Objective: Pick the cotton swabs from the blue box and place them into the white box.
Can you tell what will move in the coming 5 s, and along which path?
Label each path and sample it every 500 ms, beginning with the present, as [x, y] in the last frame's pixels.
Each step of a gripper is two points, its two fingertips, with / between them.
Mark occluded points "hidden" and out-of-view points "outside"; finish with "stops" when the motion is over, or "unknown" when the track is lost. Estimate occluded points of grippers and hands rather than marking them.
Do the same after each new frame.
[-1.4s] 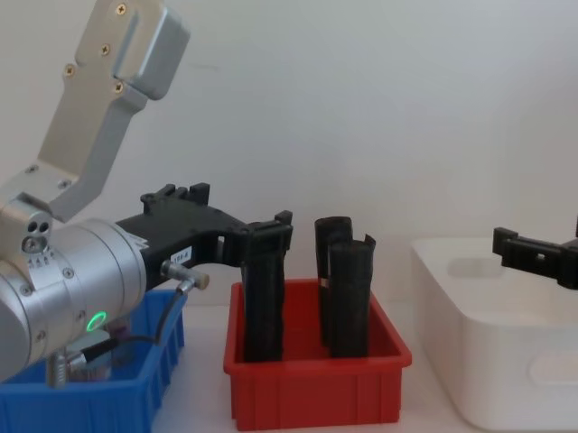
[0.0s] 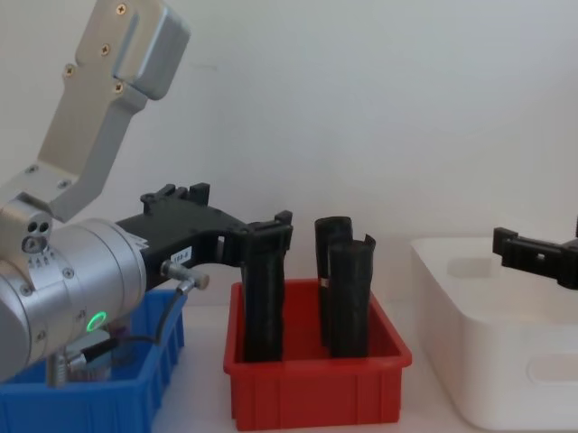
cotton swab jar with teal lid: [85, 368] [85, 368] [85, 368] [85, 368] [85, 368] [85, 368] [85, 368] [85, 368] [81, 368] [79, 363] [82, 324]
left gripper: [285, 227]/[201, 196] [281, 227]/[197, 195] [276, 227]/[192, 195] [239, 238]/[157, 206] [177, 261]/[97, 235] [140, 281]/[63, 261] [127, 305]/[54, 288] [119, 330]/[50, 316] [109, 342]/[52, 330] [104, 342]/[54, 331] [108, 300]/[57, 289]

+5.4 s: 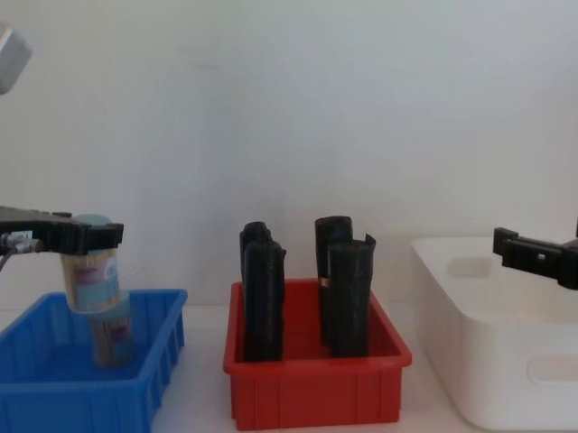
cotton swab jar with teal lid: [90, 264] [146, 238] [201, 212] [245, 195] [266, 193] [271, 192] [273, 192] [273, 192] [273, 192] [273, 192] [267, 188]
left gripper: [116, 235]/[63, 224] [171, 204]/[125, 196] [227, 174]/[186, 168] [270, 154]/[234, 149] [291, 150]/[257, 147] [296, 149]/[262, 147] [299, 148]/[264, 147] [299, 148]/[265, 147] [299, 148]/[265, 147] [299, 148]/[265, 147] [307, 149]/[253, 141]
right gripper: [501, 241]/[576, 226] [501, 241]/[576, 226] [501, 241]/[576, 226] [497, 241]/[575, 226] [473, 242]/[553, 223] [396, 242]/[471, 213] [329, 246]/[399, 208] [284, 245]/[352, 206] [259, 238]/[323, 204] [244, 226]/[293, 201] [238, 219]/[276, 198]

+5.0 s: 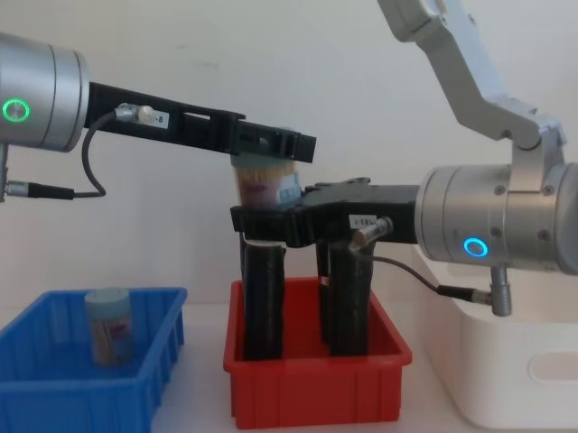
cotton swab jar with teal lid: [267, 188] [285, 182] [346, 175] [444, 175] [491, 198] [500, 232] [510, 266] [525, 302] [540, 339] [553, 368] [553, 368]
left gripper: [307, 149]/[253, 141] [308, 149]/[252, 141] [308, 149]/[252, 141] [308, 149]/[252, 141] [308, 149]/[252, 141] [308, 149]/[252, 141] [308, 149]/[252, 141] [308, 149]/[252, 141] [308, 149]/[252, 141] [308, 152]/[251, 143] [306, 166]/[245, 153]
right gripper: [238, 219]/[276, 198] [255, 214]/[294, 195] [316, 206]/[357, 190] [411, 203]/[457, 192] [459, 224]/[504, 214] [473, 257]/[514, 247] [486, 290]/[524, 279] [485, 276]/[532, 264] [481, 250]/[539, 236] [479, 228]/[547, 213] [483, 224]/[554, 209]

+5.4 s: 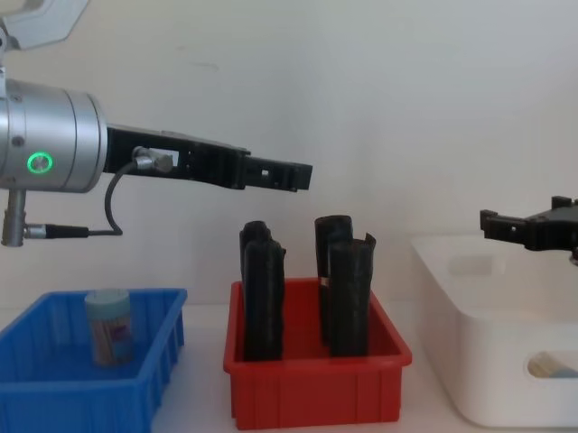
left gripper: [304, 177]/[241, 161] [297, 204]/[225, 178] [290, 222]/[211, 191] [287, 225]/[206, 194] [286, 226]/[204, 195] stops
right gripper: [487, 221]/[560, 207] [494, 231]/[570, 217] [499, 239]/[576, 224] [489, 244]/[566, 229] [477, 249]/[553, 233] [464, 254]/[539, 237] [421, 266]/[491, 247] [371, 278]/[435, 258] [330, 289]/[387, 268] [325, 289]/[373, 271] [321, 289]/[359, 274]

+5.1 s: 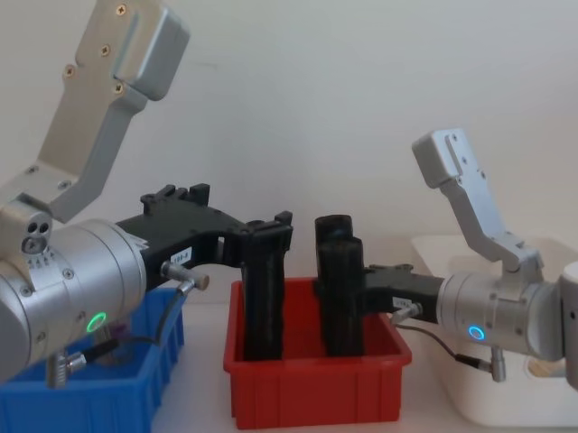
black garbage bag roll: [342, 300] [358, 256] [382, 209] [435, 162] [484, 169] [497, 216] [484, 300] [471, 325] hidden hidden hidden
right gripper: [320, 289]/[356, 275] [337, 235]/[375, 224] [361, 179]/[401, 171] [414, 129]/[454, 124] [461, 135]/[502, 130] [473, 169]/[517, 161] [463, 192]/[521, 179] [461, 192]/[528, 178] stops

